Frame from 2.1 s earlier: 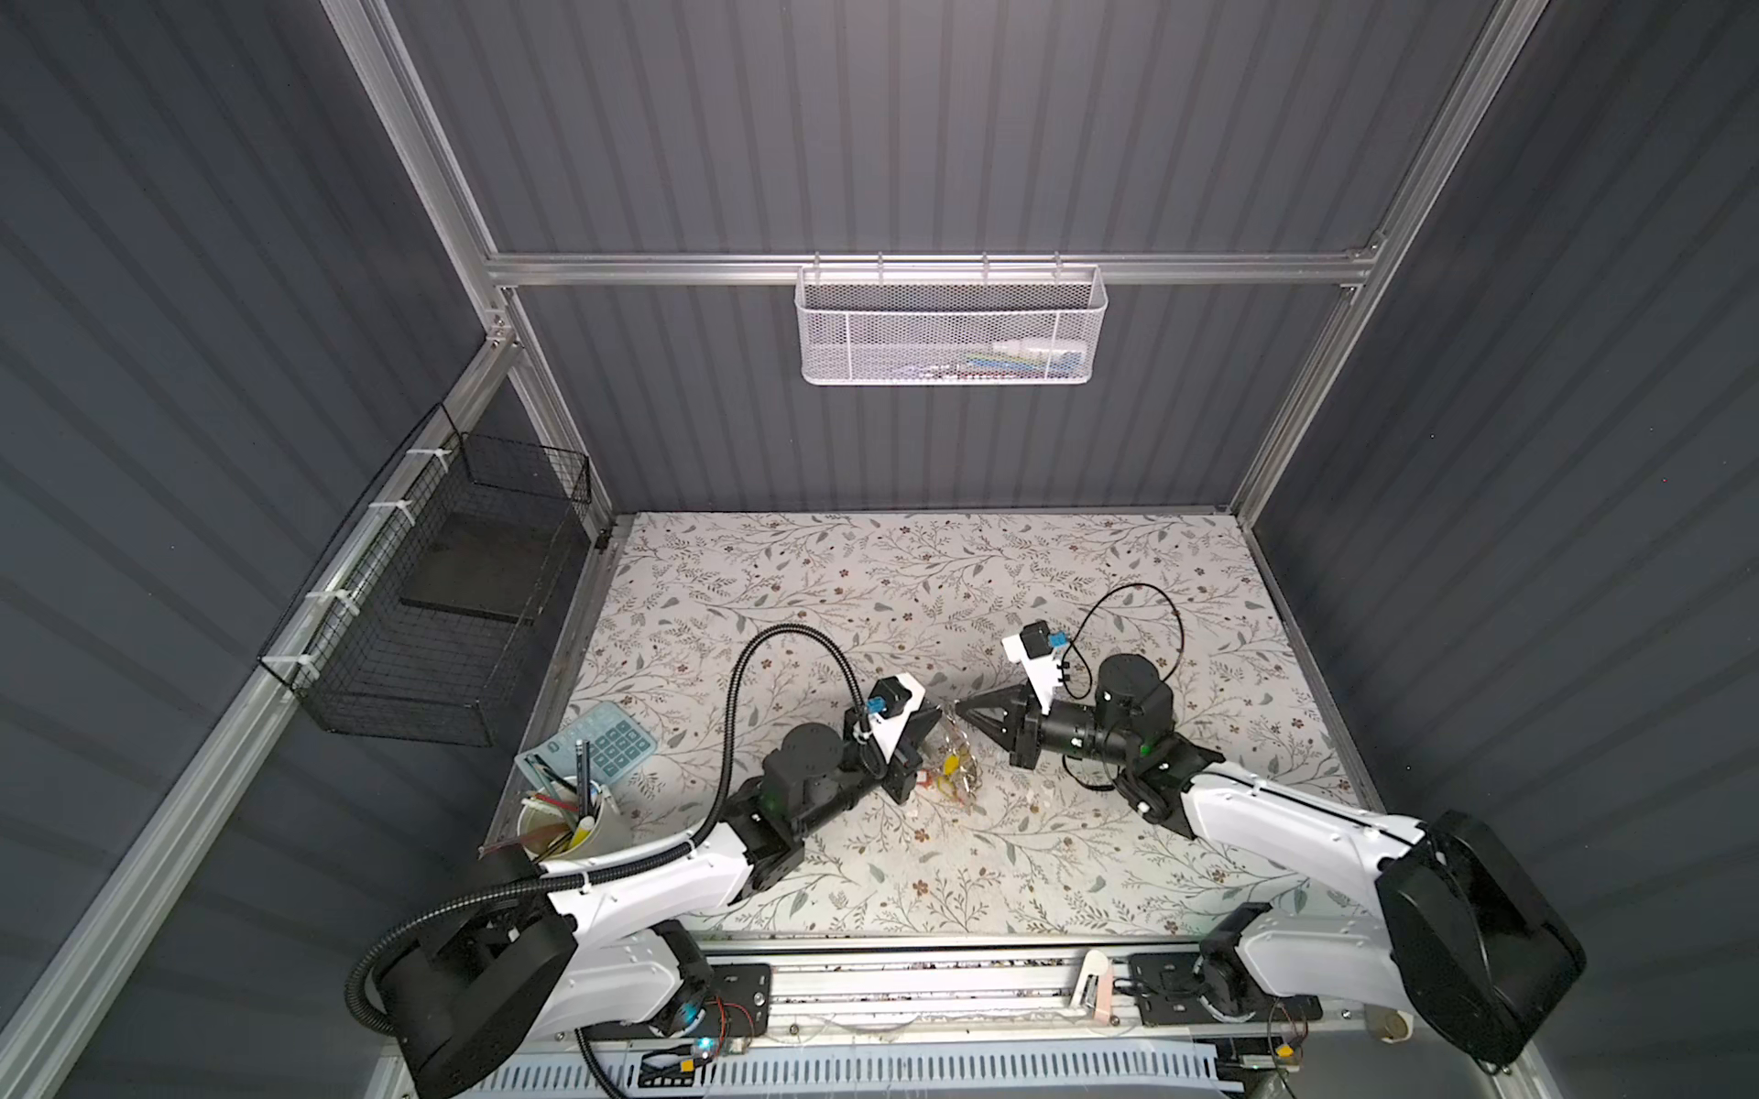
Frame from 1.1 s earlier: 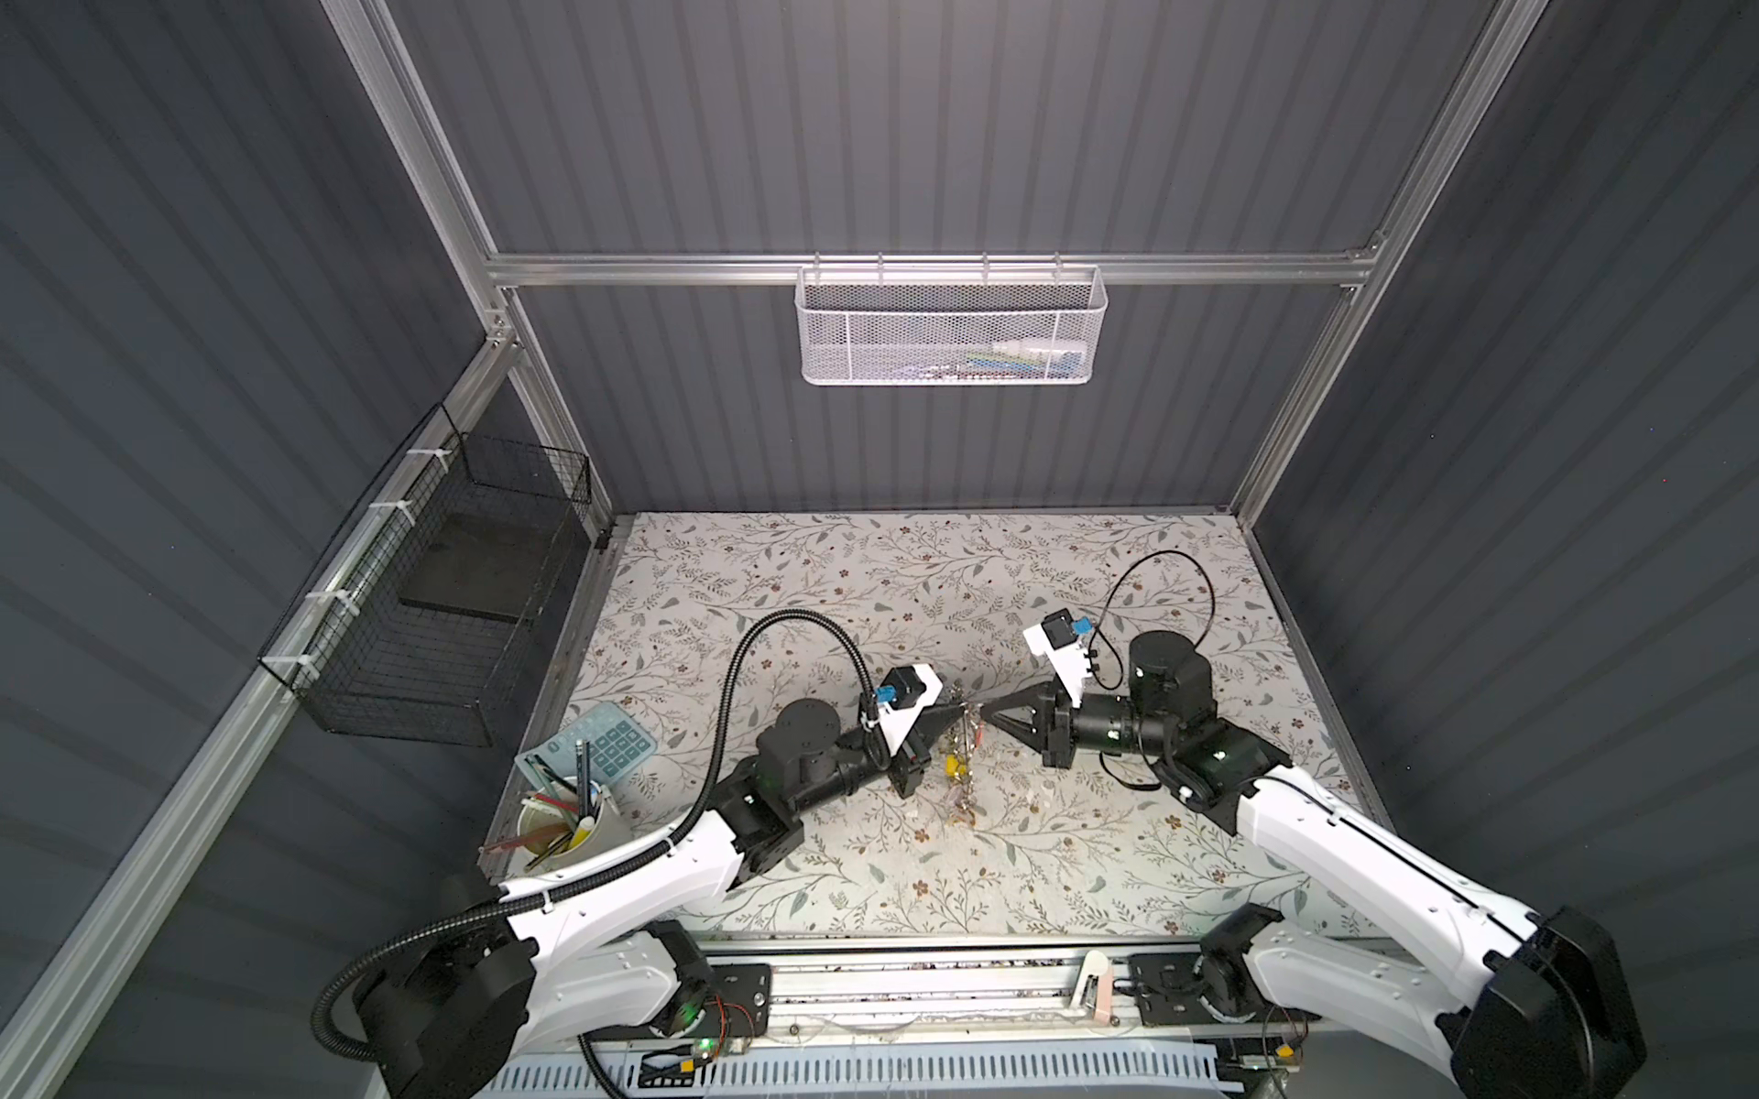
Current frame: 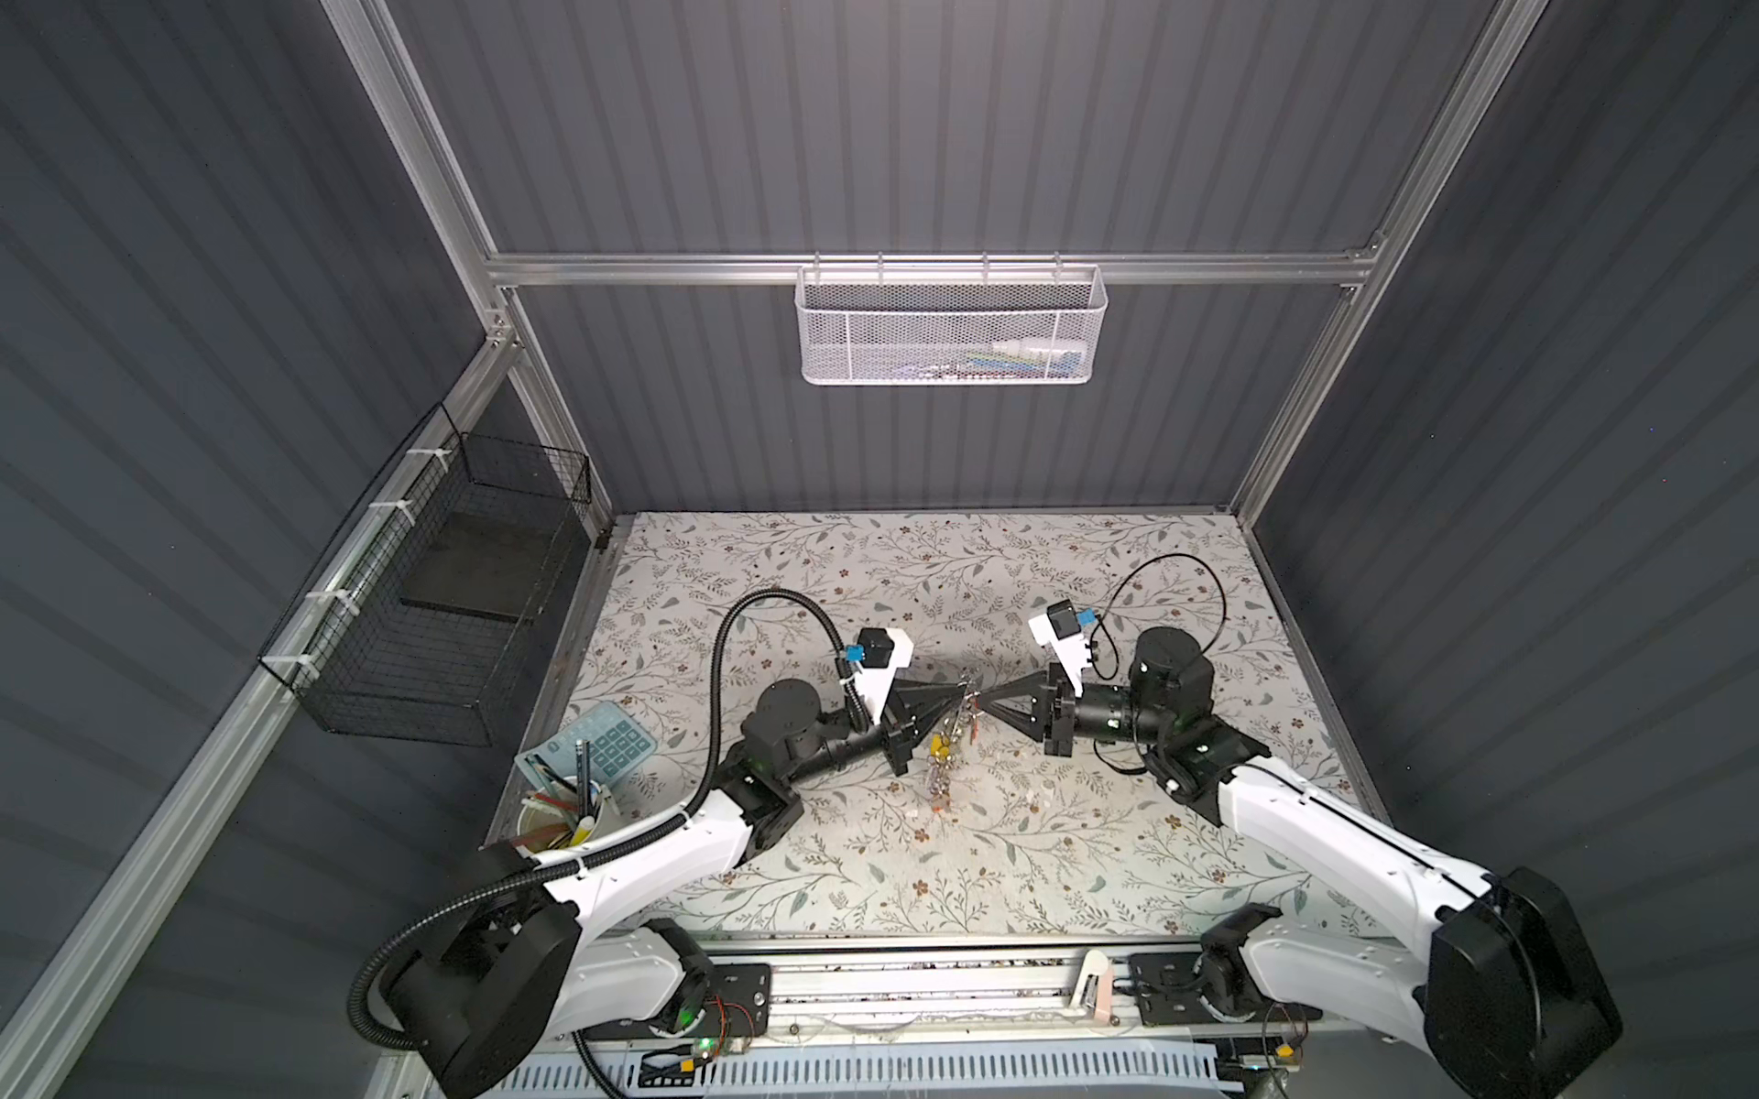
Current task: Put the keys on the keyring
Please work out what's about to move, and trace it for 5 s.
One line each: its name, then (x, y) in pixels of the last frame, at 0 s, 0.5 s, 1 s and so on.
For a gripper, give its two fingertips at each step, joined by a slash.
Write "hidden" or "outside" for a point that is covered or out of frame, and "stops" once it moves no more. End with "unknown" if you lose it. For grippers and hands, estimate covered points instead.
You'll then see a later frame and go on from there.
robot's left gripper: (959, 687)/(960, 688) (962, 677)/(962, 678) (965, 676)/(965, 676) (960, 676)/(961, 676) (950, 668)/(950, 668) (953, 678)/(954, 679) (953, 687)/(953, 687) (954, 690)/(954, 690) (953, 688)/(953, 689) (946, 698)/(949, 702) (919, 675)/(943, 710)
robot's right gripper: (978, 703)/(978, 703) (975, 695)/(976, 693) (971, 697)/(972, 693) (973, 697)/(976, 690) (1008, 700)/(1016, 690) (985, 697)/(992, 679) (964, 695)/(968, 680) (957, 692)/(959, 685) (957, 687)/(957, 686) (959, 701)/(960, 700) (964, 711)/(964, 710)

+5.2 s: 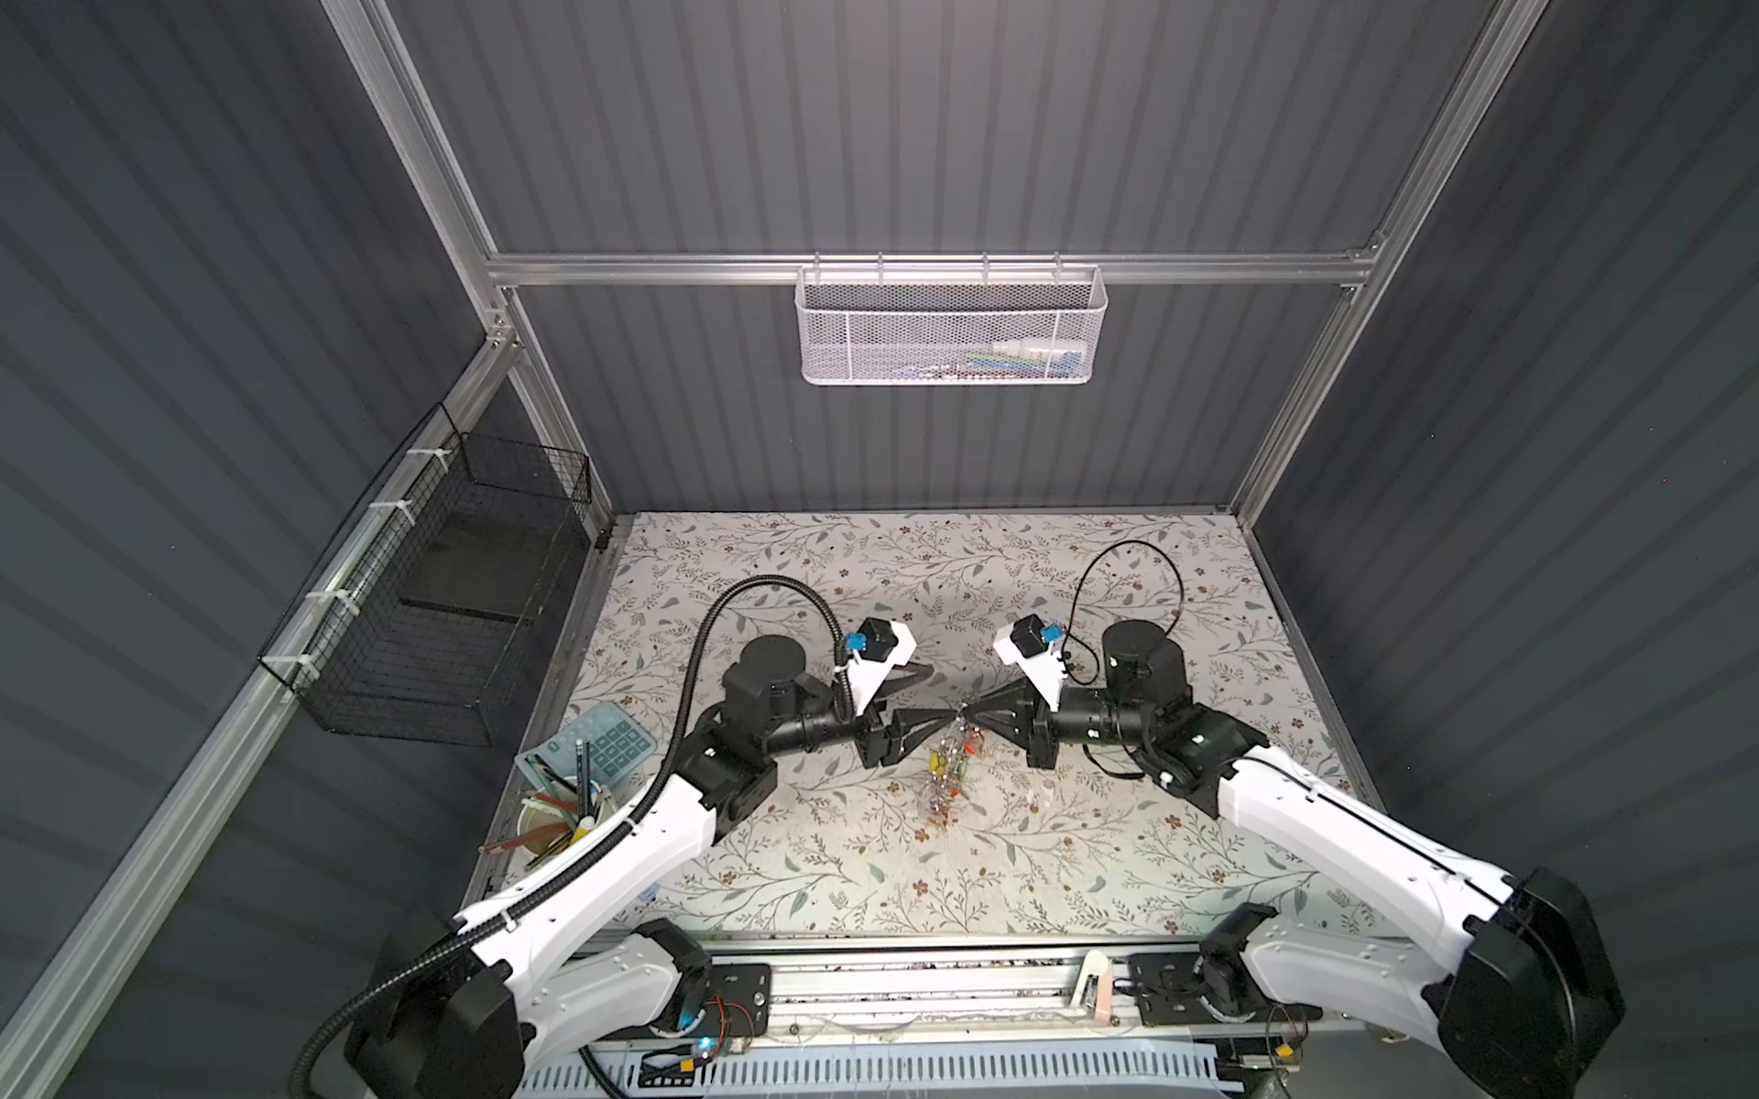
robot's left gripper: (934, 674)/(954, 714) (934, 665)/(956, 717) (943, 684)/(951, 722) (961, 703)/(964, 723) (967, 716)/(967, 723) (968, 720)/(969, 721) (962, 726)/(962, 727) (955, 716)/(956, 717) (955, 713)/(956, 713) stops
robot's right gripper: (965, 711)/(965, 710) (973, 711)/(974, 710) (974, 714)/(974, 713) (973, 717)/(973, 715) (973, 717)/(974, 716) (974, 716)/(975, 715) (980, 711)/(985, 696) (983, 701)/(991, 682) (981, 708)/(988, 686) stops

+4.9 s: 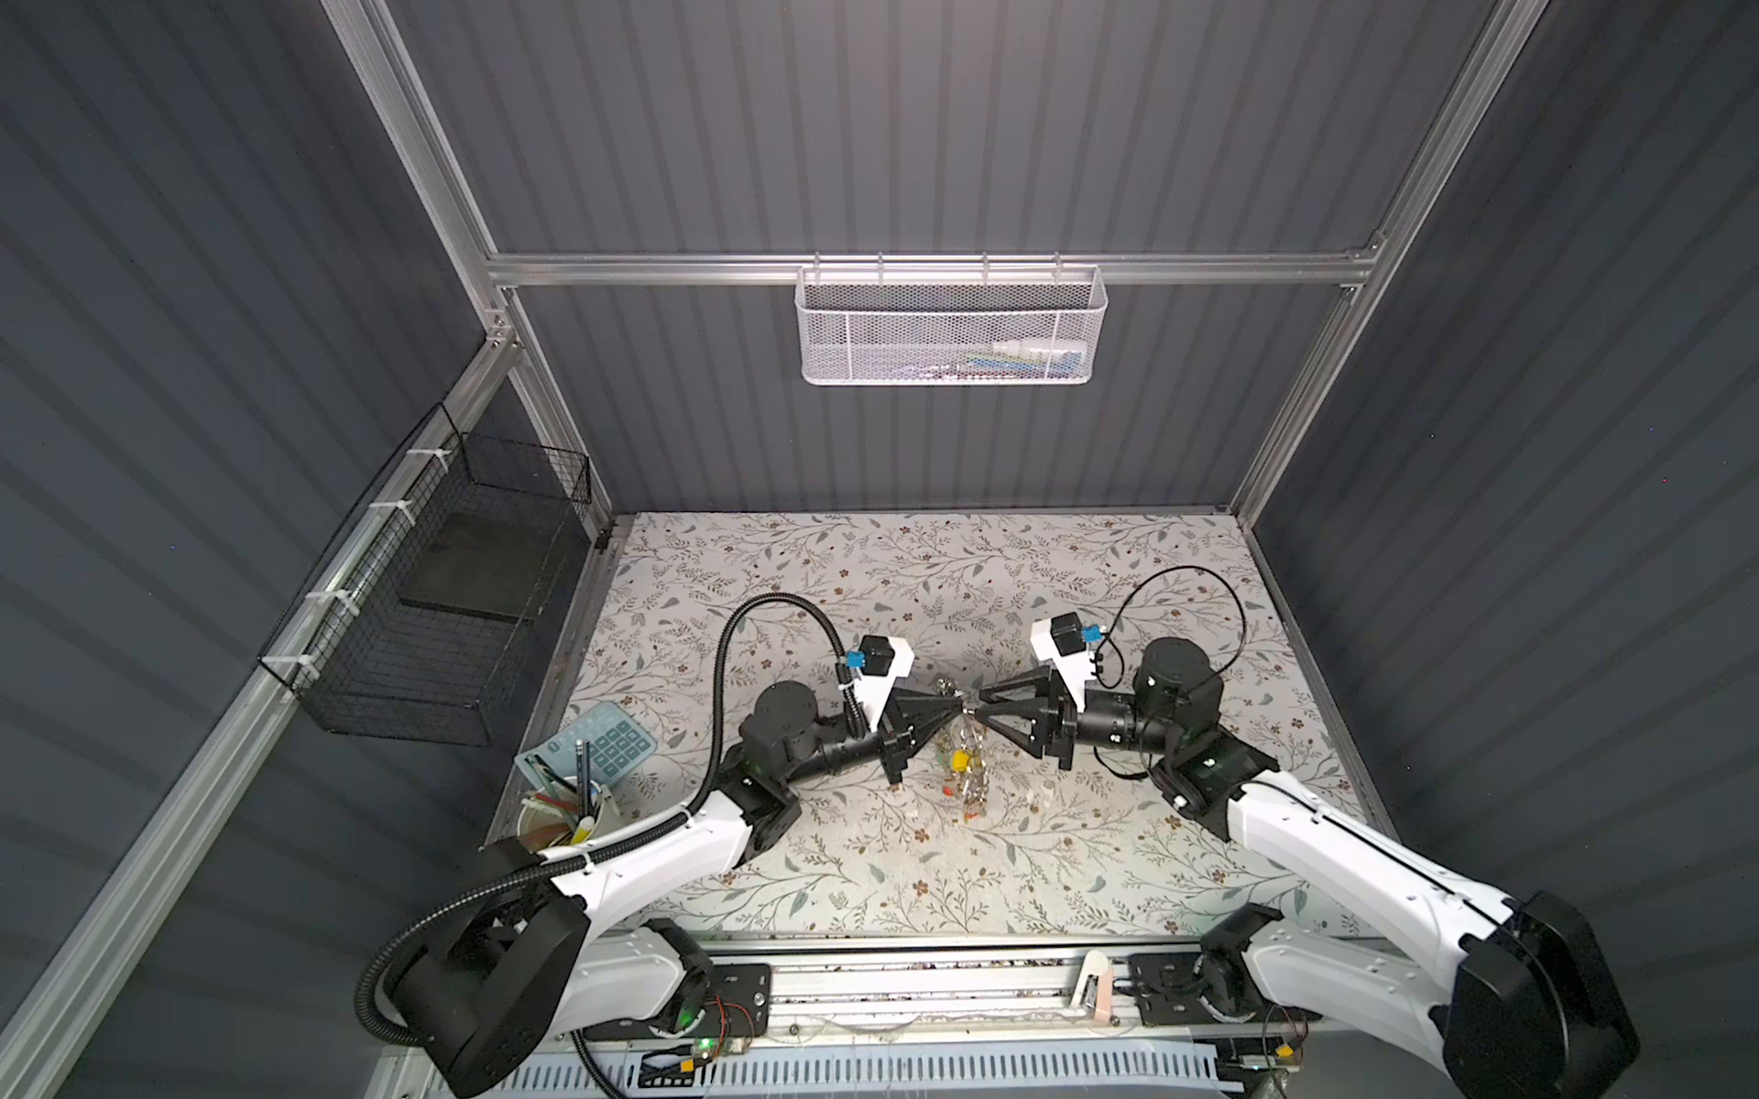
robot's right gripper: (976, 713)/(980, 694) (975, 712)/(979, 694) (976, 707)/(977, 702) (974, 701)/(974, 699) (971, 702)/(972, 700) (971, 703)/(972, 699) (986, 693)/(993, 680) (1016, 676)/(1031, 658) (1001, 706)/(1008, 679) (994, 723)/(995, 697) (987, 721)/(988, 713)

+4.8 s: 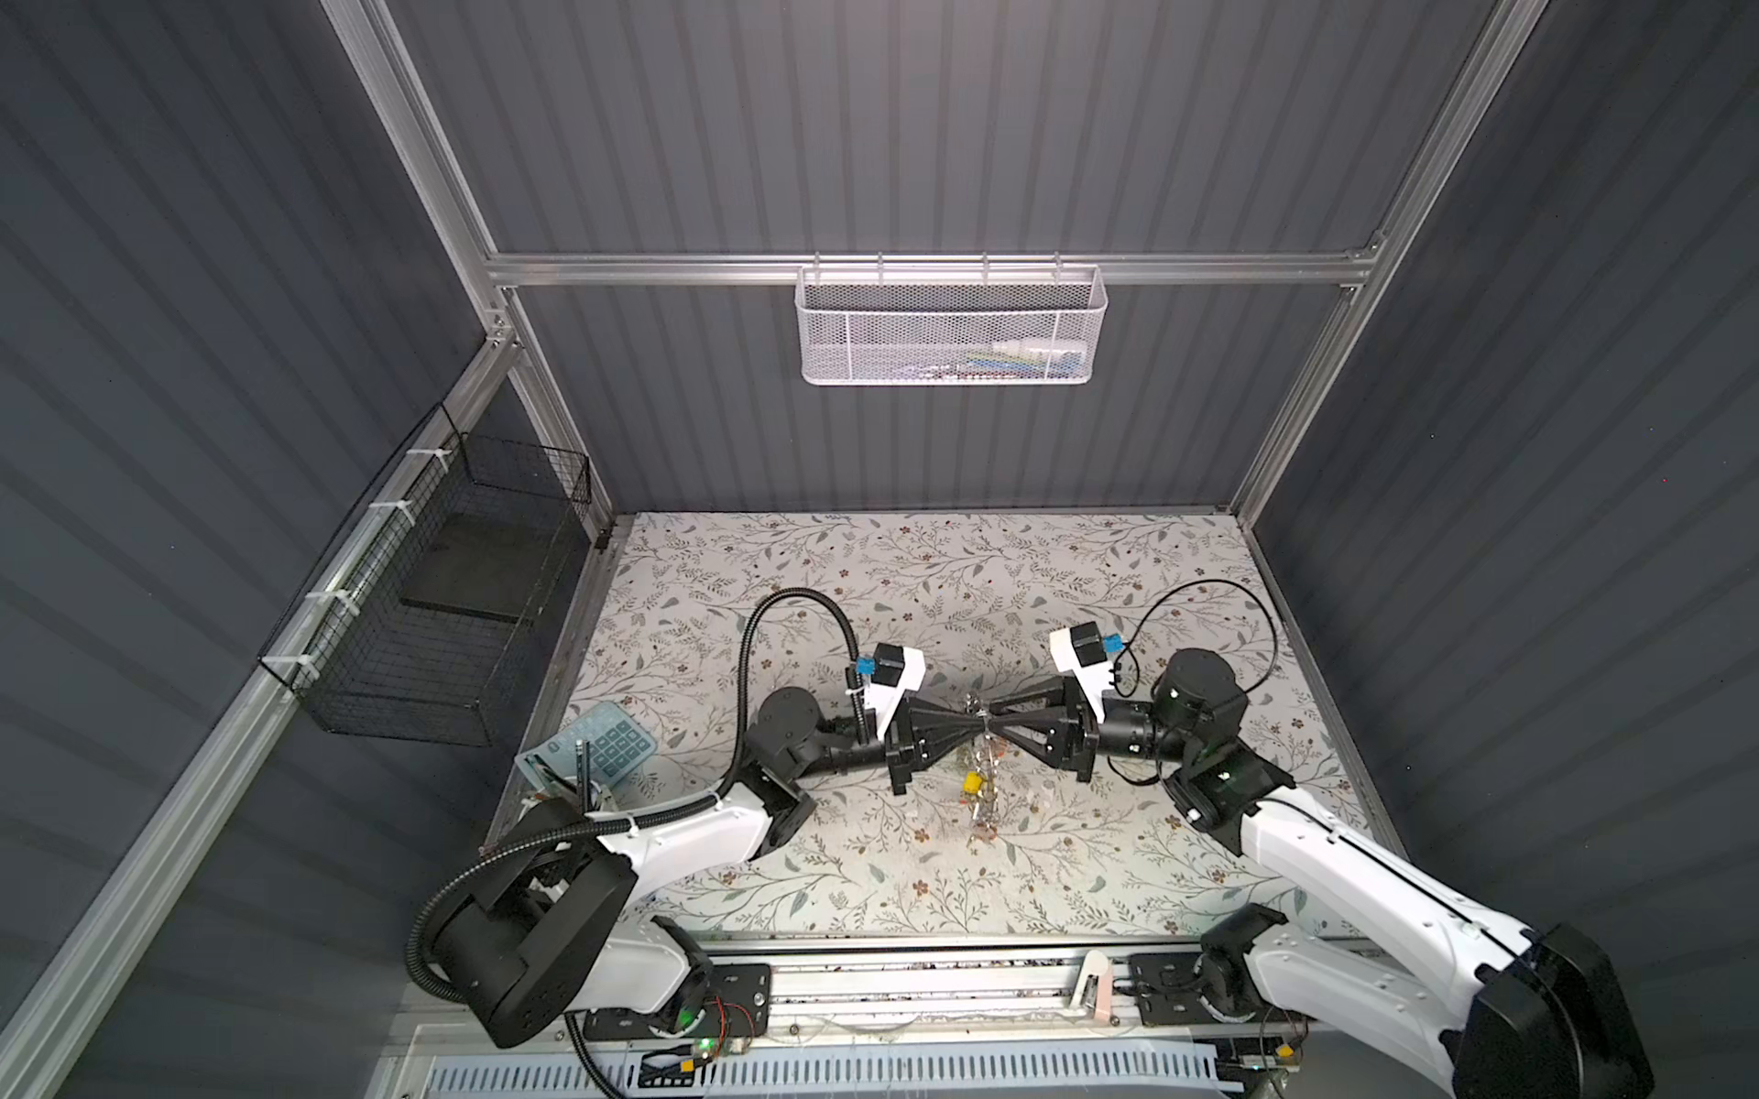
robot's left gripper: (984, 725)/(984, 726) (983, 726)/(984, 727) (982, 722)/(983, 728) (963, 683)/(978, 732) (964, 708)/(967, 734) (964, 713)/(966, 730) (976, 712)/(977, 724) (970, 708)/(971, 726) (969, 714)/(970, 723) stops

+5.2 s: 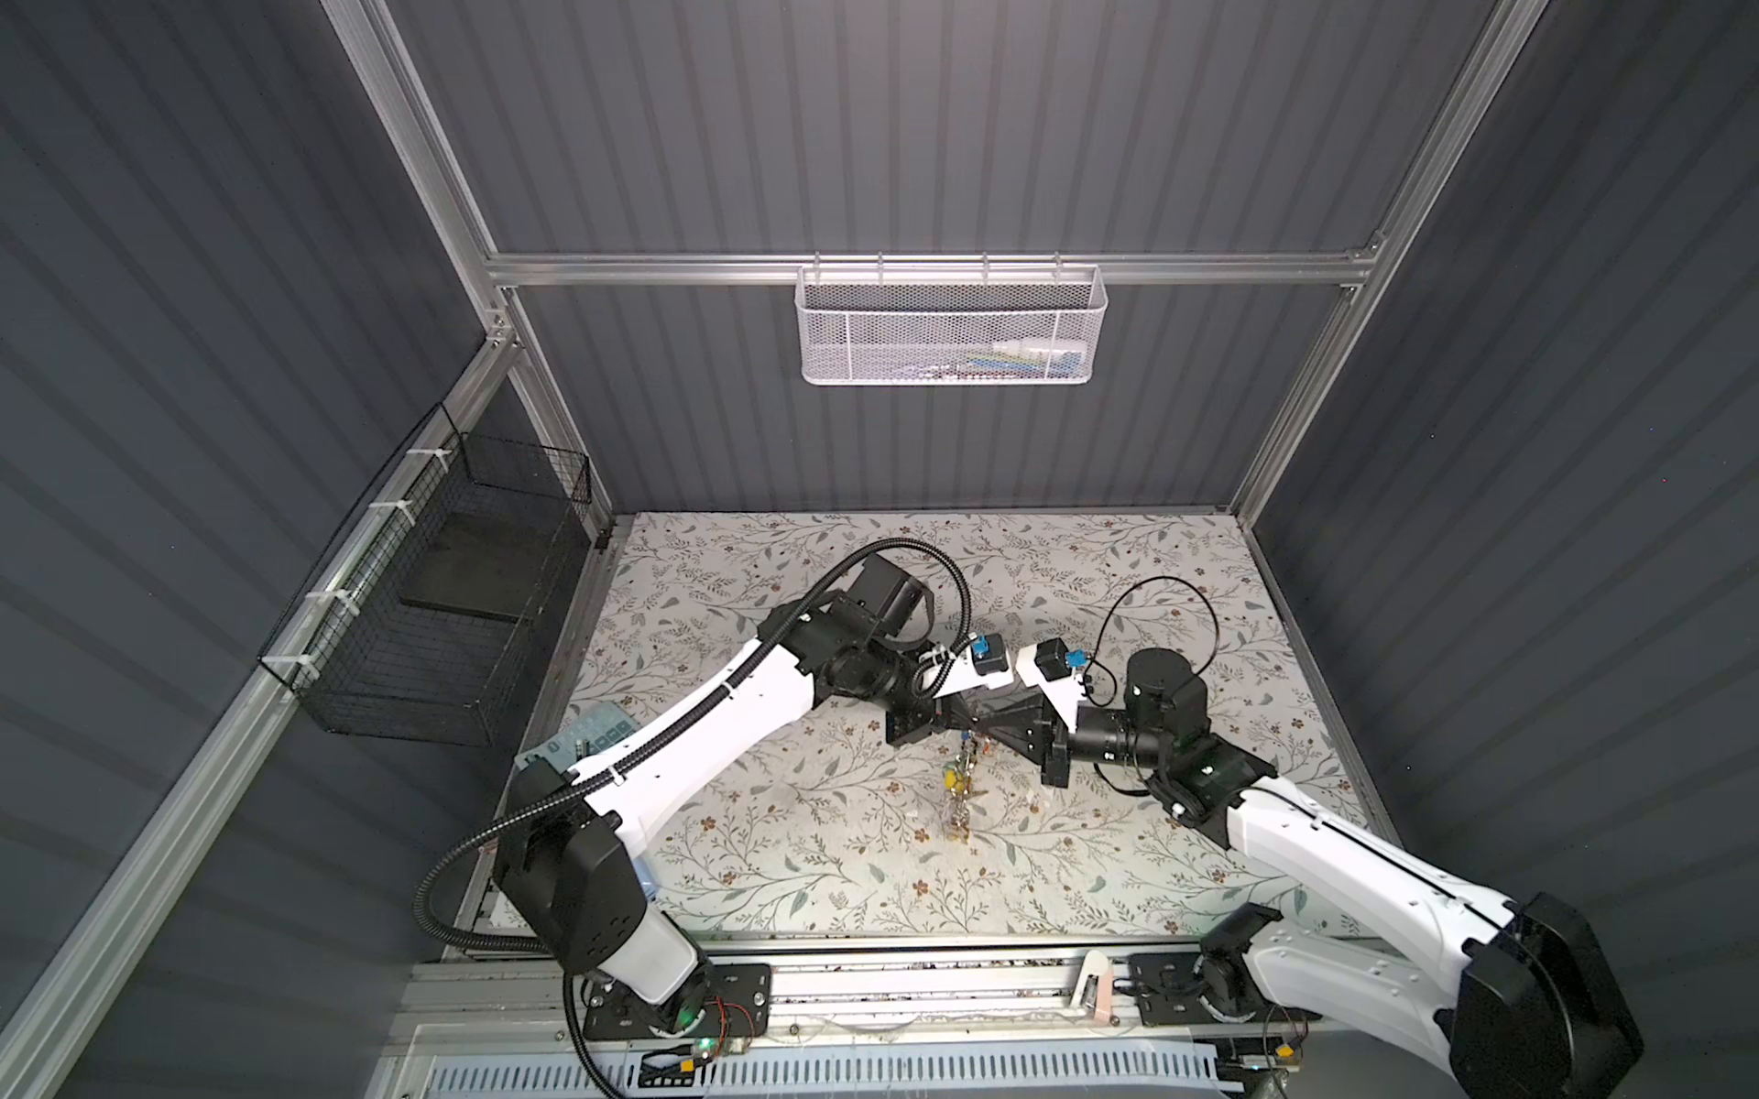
robot's right gripper: (978, 724)/(978, 723) (978, 725)/(980, 718) (986, 707)/(993, 687) (980, 718)/(986, 695) (980, 719)/(985, 696) (982, 713)/(989, 691) (1004, 693)/(1011, 667) (984, 684)/(985, 661) (983, 695)/(982, 677) stops

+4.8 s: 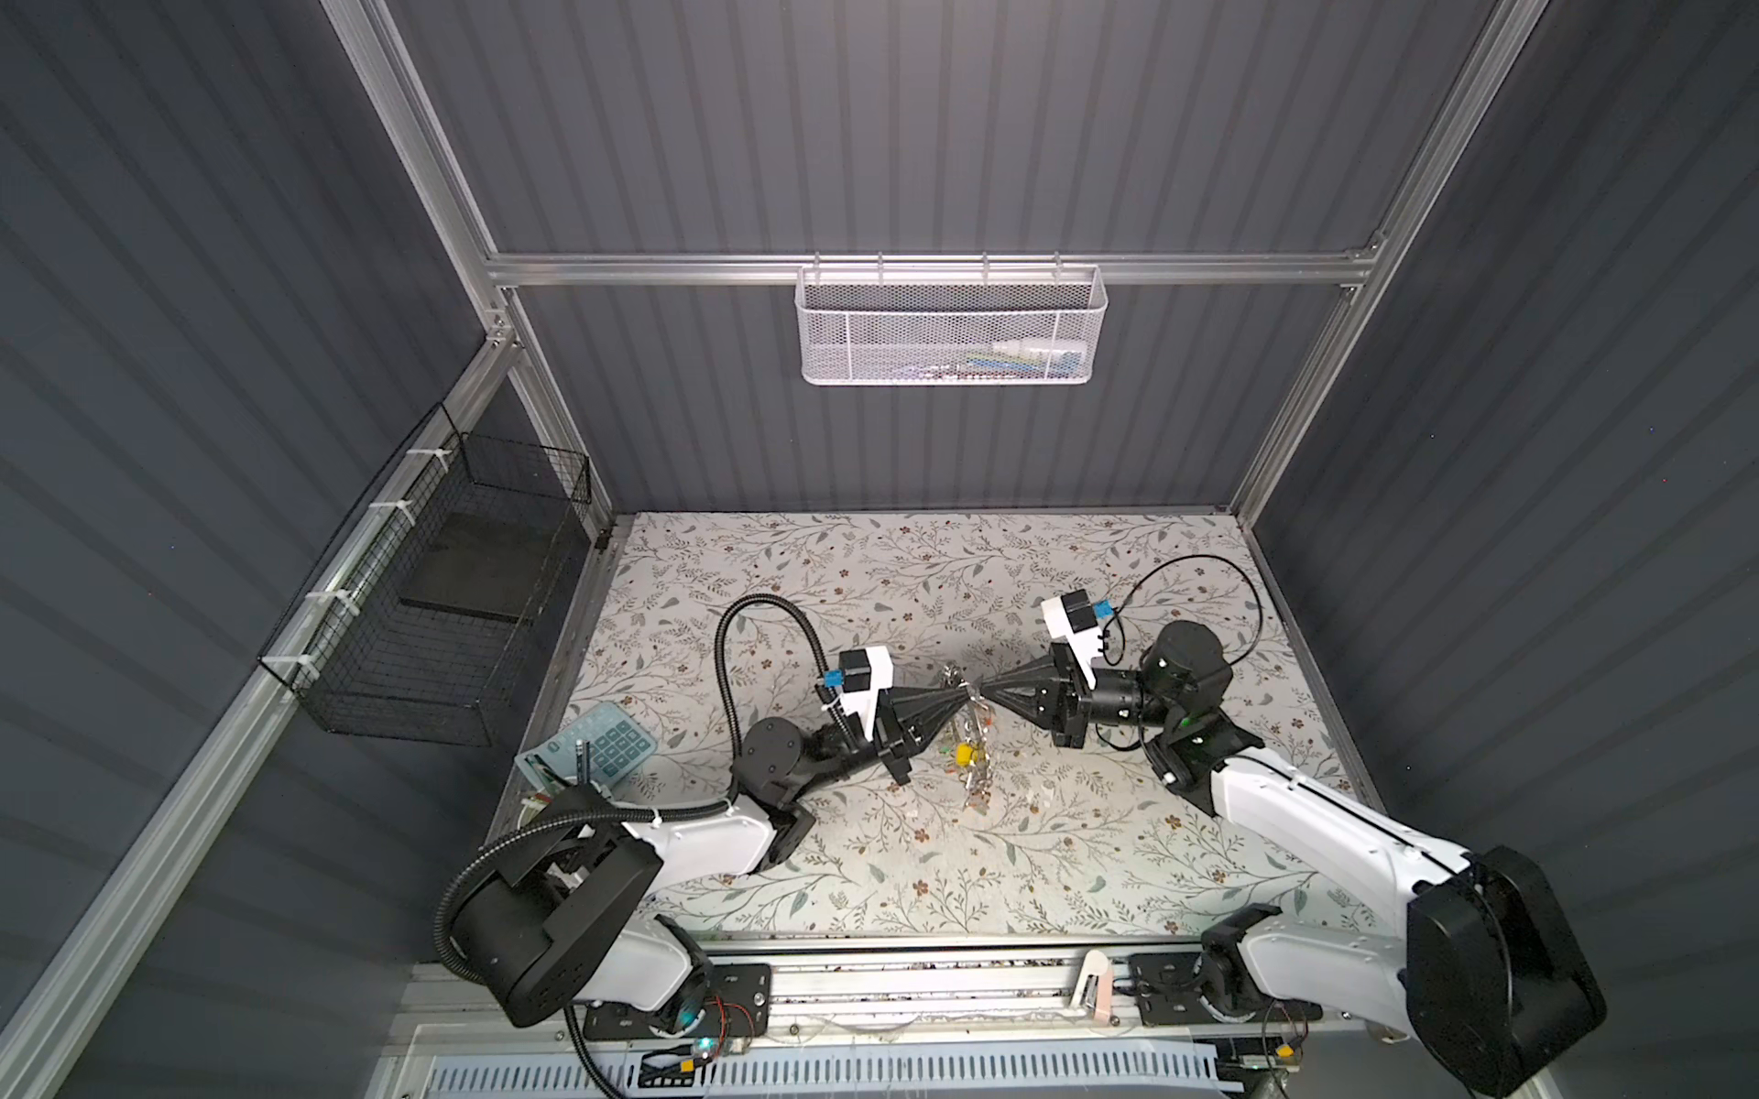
robot's left gripper: (967, 694)/(967, 695) (966, 692)/(966, 693) (966, 691)/(966, 691) (966, 690)/(966, 691) (968, 692)/(969, 693) (990, 674)/(990, 675) (1008, 682)/(1008, 683) (1010, 684)/(1010, 685) (1011, 686)/(1011, 687) (1010, 686)/(1010, 687) (994, 665)/(996, 680)
robot's right gripper: (981, 690)/(981, 689) (981, 689)/(981, 688) (967, 700)/(968, 699) (965, 704)/(966, 703) (1026, 655)/(1042, 642) (1046, 666)/(1070, 648) (1026, 682)/(1038, 660) (1020, 688)/(1026, 674) (1015, 691)/(1018, 683) stops

